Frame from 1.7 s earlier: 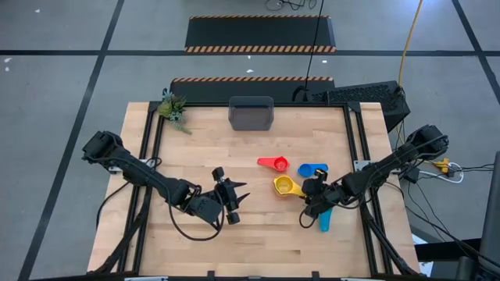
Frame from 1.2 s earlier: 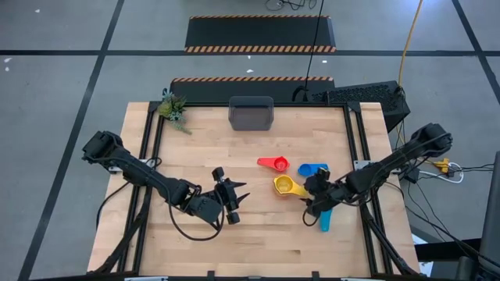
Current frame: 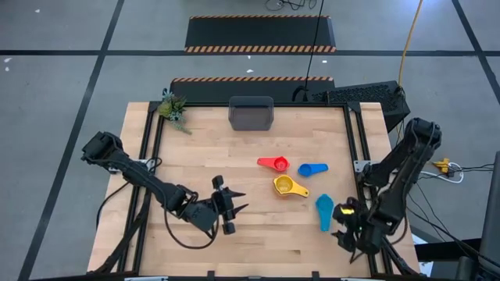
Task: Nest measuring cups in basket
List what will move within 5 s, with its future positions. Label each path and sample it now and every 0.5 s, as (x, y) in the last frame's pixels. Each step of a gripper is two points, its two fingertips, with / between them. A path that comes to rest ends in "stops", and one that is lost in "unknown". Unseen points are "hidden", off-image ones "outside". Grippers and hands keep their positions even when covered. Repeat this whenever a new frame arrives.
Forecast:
teal measuring cup: (324, 211) (324, 211) (324, 211) (324, 210) (323, 209) (323, 209) (323, 209) (326, 212) (329, 218) (327, 223) (325, 228)
robot's left gripper: (246, 194)/(249, 204) (247, 195)/(249, 204) (255, 203)/(257, 212) (255, 202)/(257, 212) (254, 205)/(256, 214) (254, 204)/(257, 213) (254, 203)/(257, 213) (254, 203)/(257, 213) (254, 203)/(257, 213) (258, 202)/(260, 212) (265, 204)/(269, 219)
robot's right gripper: (332, 234)/(335, 219) (332, 251)/(331, 234) (332, 244)/(329, 227) (328, 247)/(325, 230) (328, 244)/(325, 229) (317, 229)/(312, 220) (312, 221)/(309, 216) (310, 219)/(309, 217) (309, 218)/(309, 218) (306, 225)/(306, 225) (309, 232)/(309, 232)

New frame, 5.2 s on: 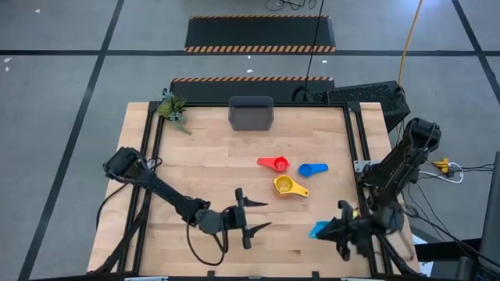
teal measuring cup: (324, 229) (328, 228) (330, 232) (328, 230) (327, 229) (327, 229) (327, 229) (325, 228) (324, 228) (324, 229) (316, 219)
robot's left gripper: (268, 205)/(272, 223) (290, 211)/(291, 230) (304, 220)/(300, 241) (304, 218)/(302, 238) (307, 218)/(305, 237) (308, 219)/(305, 237) (315, 225)/(311, 244) (316, 221)/(312, 239) (315, 228)/(312, 236) (313, 232)/(313, 233) (313, 231)/(313, 231)
robot's right gripper: (316, 236)/(316, 236) (325, 231)/(325, 231) (332, 239)/(332, 239) (330, 238)/(330, 238) (327, 238)/(327, 238) (327, 238)/(327, 238) (327, 238)/(327, 238) (326, 237)/(326, 237) (323, 235)/(323, 235) (321, 234)/(321, 234) (316, 230)/(315, 226)

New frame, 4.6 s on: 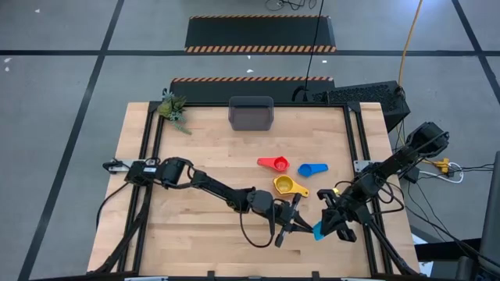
teal measuring cup: (323, 229) (314, 216) (305, 204) (286, 193) (270, 189) (264, 193) (264, 197) (265, 198) (266, 200) stops
robot's left gripper: (313, 233)/(313, 233) (313, 230)/(313, 230) (304, 212)/(304, 213) (276, 194)/(276, 195) (256, 192)/(256, 192) (253, 201)/(253, 201) (258, 203)/(258, 203) (259, 204)/(259, 204) stops
robot's right gripper: (321, 234)/(321, 234) (316, 229)/(313, 223) (316, 220)/(310, 205) (305, 203)/(304, 189) (288, 198)/(289, 191) (280, 204)/(280, 202) (278, 203)/(278, 201) (278, 204)/(278, 204) stops

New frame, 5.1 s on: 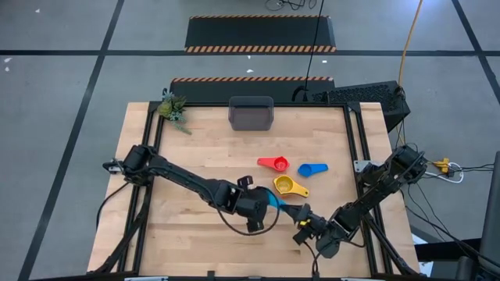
teal measuring cup: (269, 200) (280, 192) (291, 184) (291, 186) stops
robot's left gripper: (262, 200)/(263, 207) (257, 194)/(261, 207) (258, 188)/(263, 200) stops
robot's right gripper: (280, 206)/(280, 206) (291, 201)/(291, 201) (308, 190)/(308, 190) (307, 191)/(307, 191) (302, 191)/(302, 191) (301, 190)/(301, 190) (300, 192)/(300, 190) (300, 193)/(301, 188) (302, 195)/(302, 189) stops

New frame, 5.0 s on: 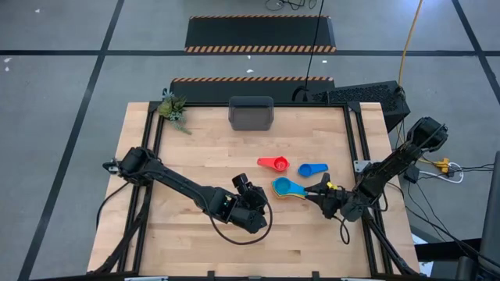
robot's left gripper: (262, 187)/(267, 200) (262, 187)/(267, 200) (261, 187)/(266, 199) (269, 205)/(271, 218) (274, 208)/(275, 221) (273, 205)/(274, 217) (259, 182)/(263, 193) (261, 162)/(265, 173) (261, 160)/(264, 170) (261, 155)/(264, 165) (262, 158)/(264, 161)
robot's right gripper: (304, 196)/(303, 190) (304, 198)/(303, 192) (305, 195)/(305, 188) (304, 185)/(305, 181) (303, 190)/(303, 188) (303, 193)/(302, 190) (304, 188)/(304, 185) (305, 191)/(305, 188) stops

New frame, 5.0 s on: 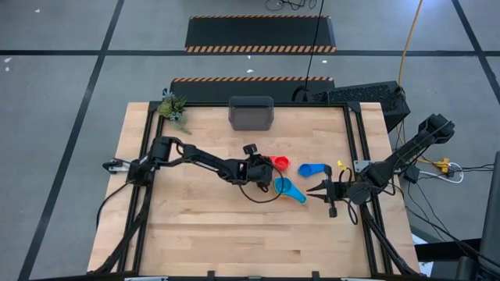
red measuring cup: (276, 162) (280, 160) (286, 160) (294, 166) (295, 181) (289, 189) (283, 198) (283, 205) (284, 205) (294, 204) (299, 210)
robot's left gripper: (262, 158)/(264, 161) (264, 158)/(264, 158) (271, 158)/(271, 158) (285, 164)/(286, 164) (291, 180)/(291, 180) (285, 187)/(285, 188) (289, 194)/(289, 195) (292, 203)/(292, 203) (293, 201)/(293, 201) (299, 200)/(299, 200) (302, 201)/(302, 202)
robot's right gripper: (306, 193)/(306, 191) (306, 194)/(306, 191) (305, 193)/(304, 190) (305, 192)/(304, 190) (306, 192)/(306, 190) (304, 196)/(304, 192) (298, 209)/(296, 200) (297, 208)/(297, 198) (295, 205)/(296, 195) (295, 204)/(295, 195) (296, 202)/(296, 202)

